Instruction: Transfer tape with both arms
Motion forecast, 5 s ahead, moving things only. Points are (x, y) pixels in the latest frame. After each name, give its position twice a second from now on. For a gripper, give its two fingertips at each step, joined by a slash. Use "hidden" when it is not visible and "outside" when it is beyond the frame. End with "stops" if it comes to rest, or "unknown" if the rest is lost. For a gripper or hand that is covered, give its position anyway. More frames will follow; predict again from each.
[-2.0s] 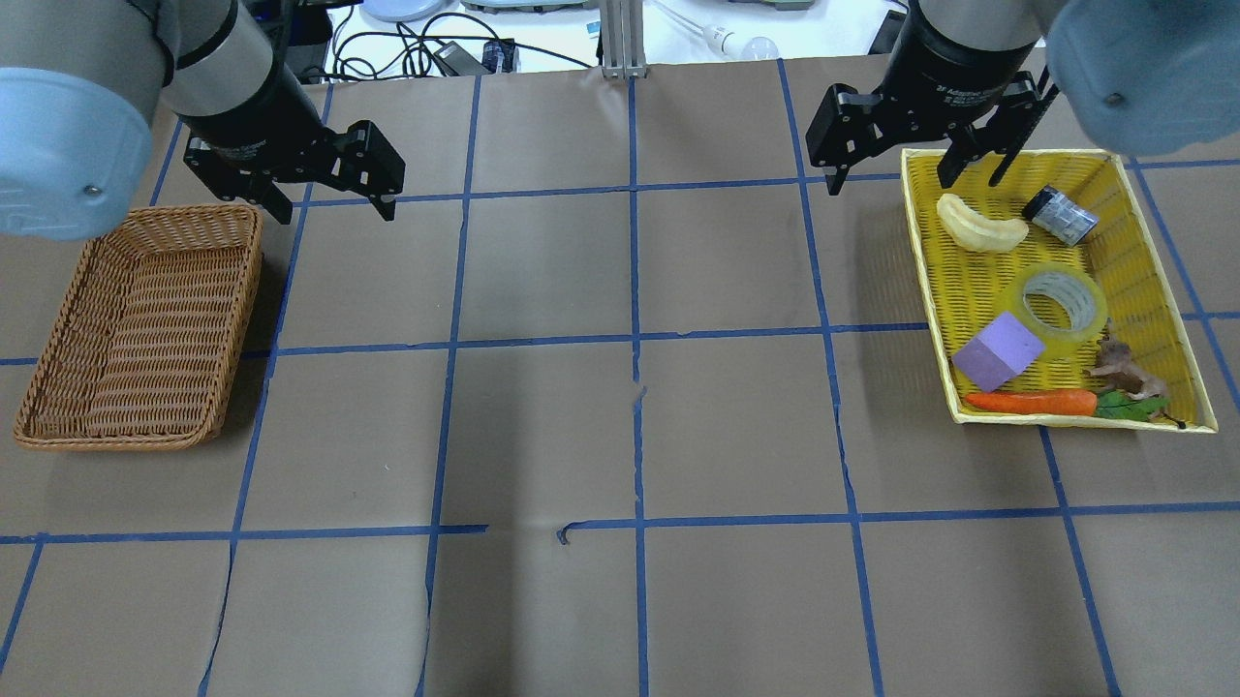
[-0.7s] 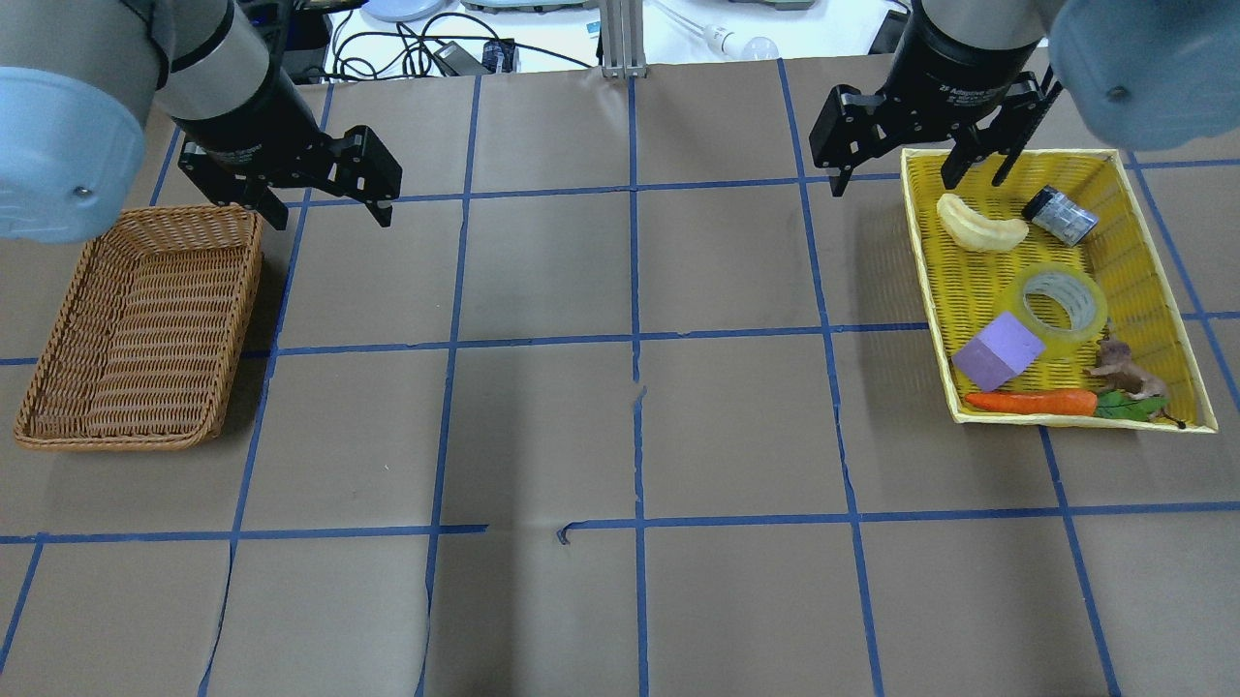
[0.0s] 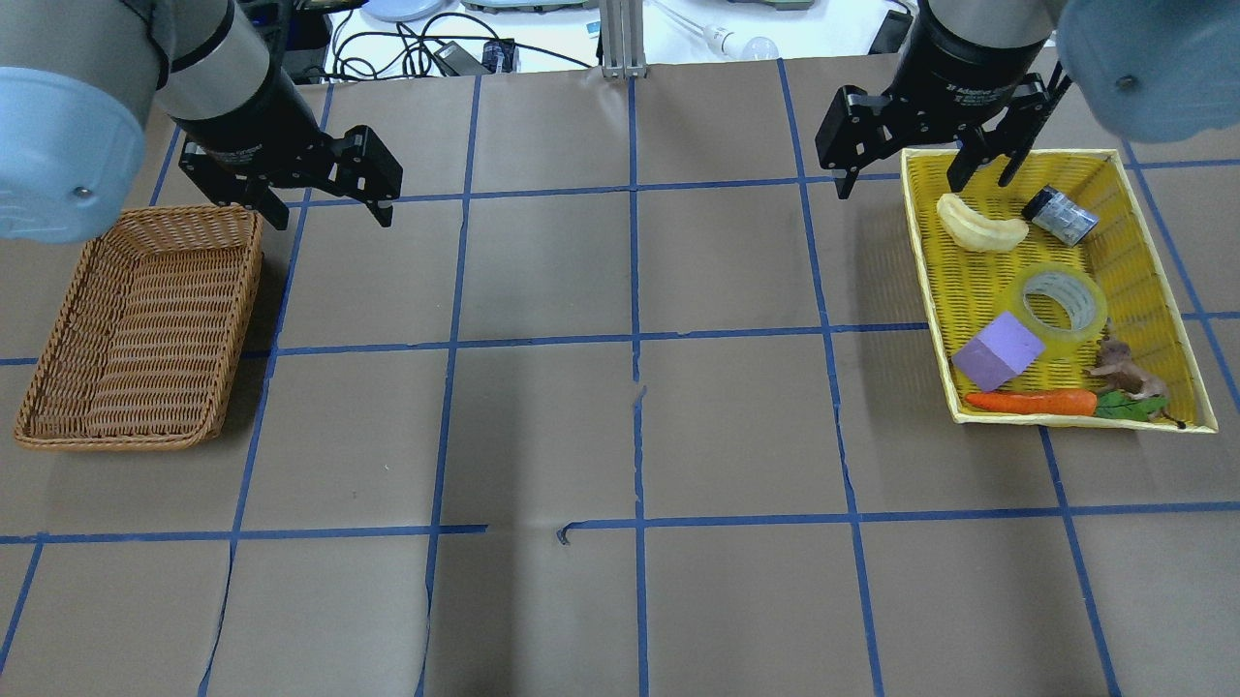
yellow tape roll: (1060, 306) (1060, 306) (1060, 306) (1060, 306) (1060, 306) (1060, 306) (1059, 307) (1054, 252) (951, 219) (747, 218) (639, 275)
robot's right gripper: (847, 192)/(951, 186) (850, 194)/(953, 189) (913, 166)/(1015, 162) (1052, 188)/(1137, 175) (1073, 264)/(1136, 238) (1065, 300)/(1118, 277) (1078, 301)/(1094, 294) (1101, 246)/(1116, 240) (997, 180)/(1014, 176) (771, 215)/(789, 215) (661, 281)/(677, 281)

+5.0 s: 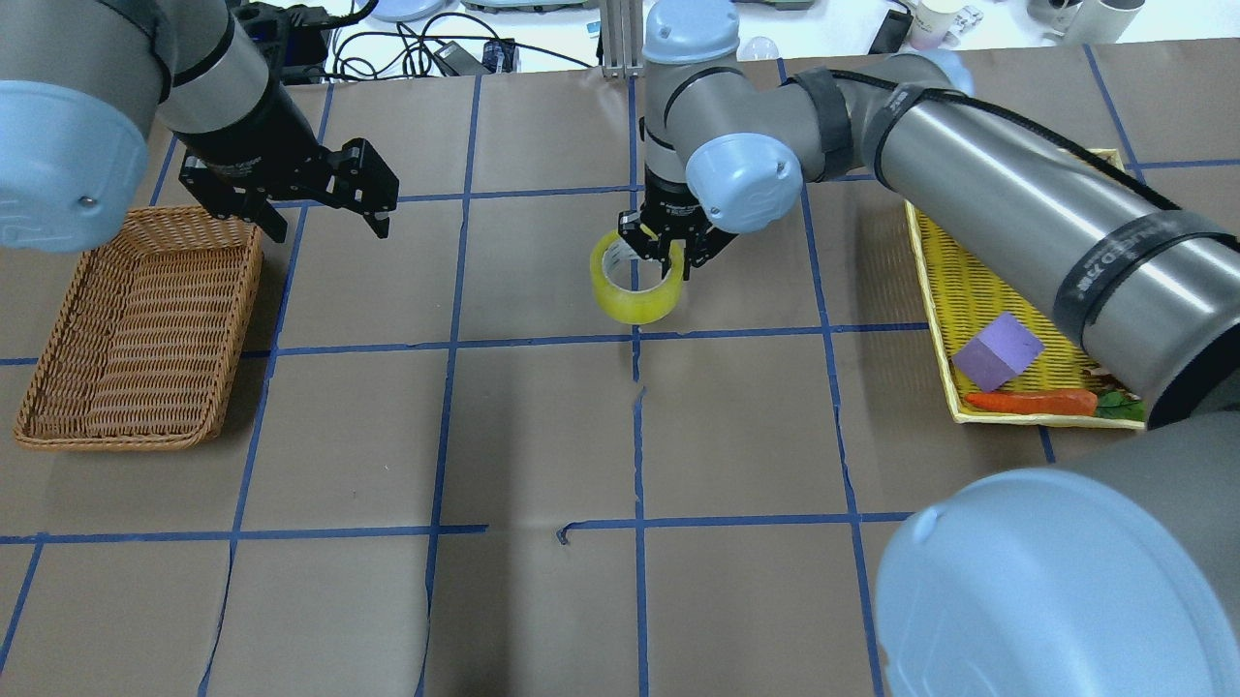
yellow tape roll: (635, 277) (635, 345) (641, 383) stops
robot's left gripper: (287, 234)/(381, 229) (287, 234)/(381, 229) (288, 235)/(381, 229) (287, 234)/(381, 229) (302, 236)/(395, 230) (422, 284)/(513, 269) (533, 359)/(616, 346) (553, 370)/(629, 360) (565, 373)/(635, 363) (572, 380)/(637, 371) (591, 376)/(615, 374)
robot's right gripper: (660, 282)/(677, 282) (666, 337)/(683, 337) (674, 380)/(690, 380) (662, 349)/(715, 347) (723, 244)/(808, 244) (854, 183)/(955, 182) (874, 183)/(979, 181) stops

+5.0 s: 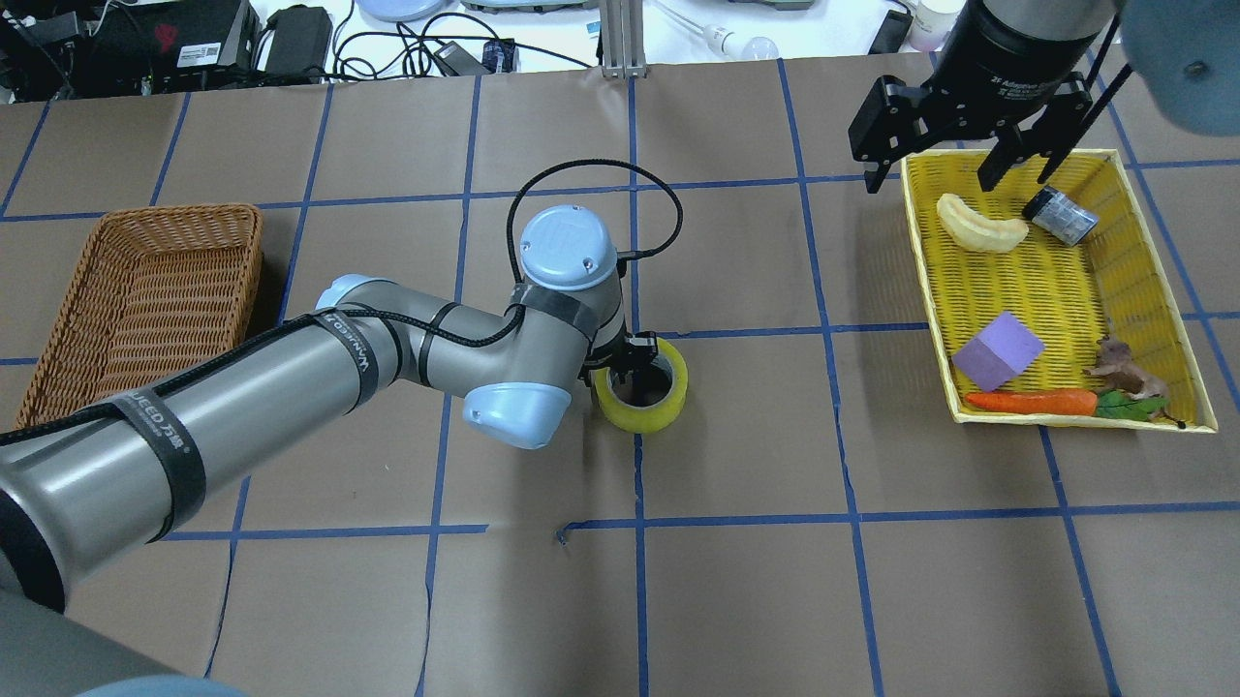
yellow tape roll: (641, 383) (576, 351) (421, 307) (247, 307) (125, 339) (128, 347) (139, 349) stops
robot's left gripper: (591, 376)/(614, 373) (537, 357)/(554, 355) (379, 311)/(396, 311) (203, 306)/(221, 306) (69, 340)/(87, 340) (82, 348)/(99, 348) (62, 322)/(121, 319) (89, 265)/(167, 257) (200, 246)/(282, 241) (288, 238)/(377, 238) (338, 248)/(428, 247)

